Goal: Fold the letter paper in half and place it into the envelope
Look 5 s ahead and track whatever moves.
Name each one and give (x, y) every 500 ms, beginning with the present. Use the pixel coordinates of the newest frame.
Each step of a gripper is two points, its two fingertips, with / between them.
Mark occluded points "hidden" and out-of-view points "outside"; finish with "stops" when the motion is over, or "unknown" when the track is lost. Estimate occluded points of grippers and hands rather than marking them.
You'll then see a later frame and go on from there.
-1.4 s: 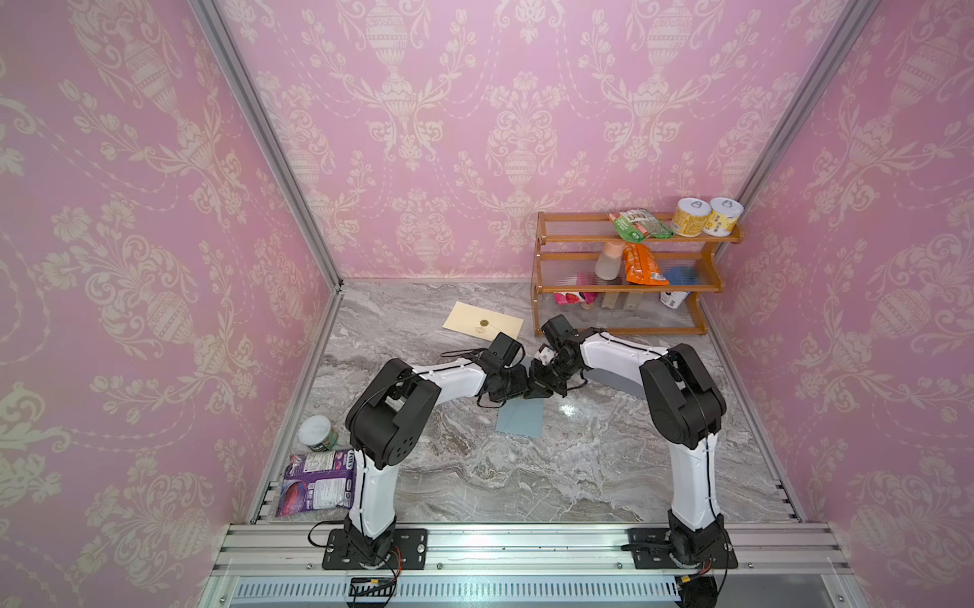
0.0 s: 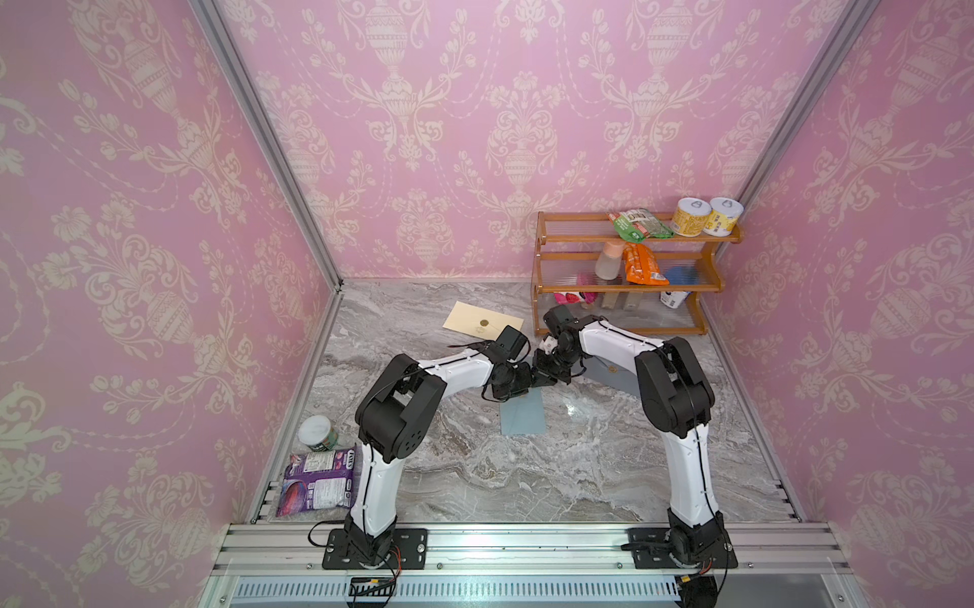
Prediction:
robot's left gripper: (527, 392)/(527, 392) (511, 400)/(512, 400) (525, 391)/(526, 391) (514, 395)/(514, 395) (525, 391)/(525, 391) (515, 395)/(516, 394) (521, 387)/(522, 387) (515, 397)/(515, 397) (525, 397)/(525, 397) (512, 395)/(513, 395) (489, 376)/(491, 376)

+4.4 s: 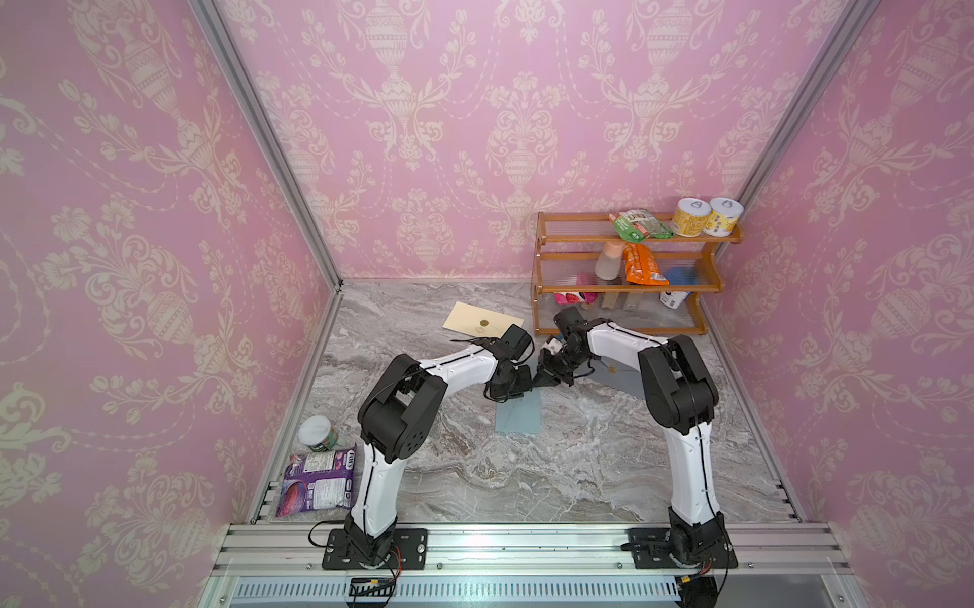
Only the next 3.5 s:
robot's left gripper: (519, 395)/(520, 395) (495, 390)/(495, 390) (387, 363)/(428, 353) (354, 385)/(393, 375) (356, 374)/(393, 364) (362, 373)/(398, 364) (375, 372)/(411, 368) (374, 372)/(411, 368)
robot's right gripper: (533, 385)/(533, 386) (540, 381)/(540, 381) (572, 329)/(603, 341) (618, 340)/(653, 347) (627, 346)/(665, 350) (621, 362)/(658, 365) stops

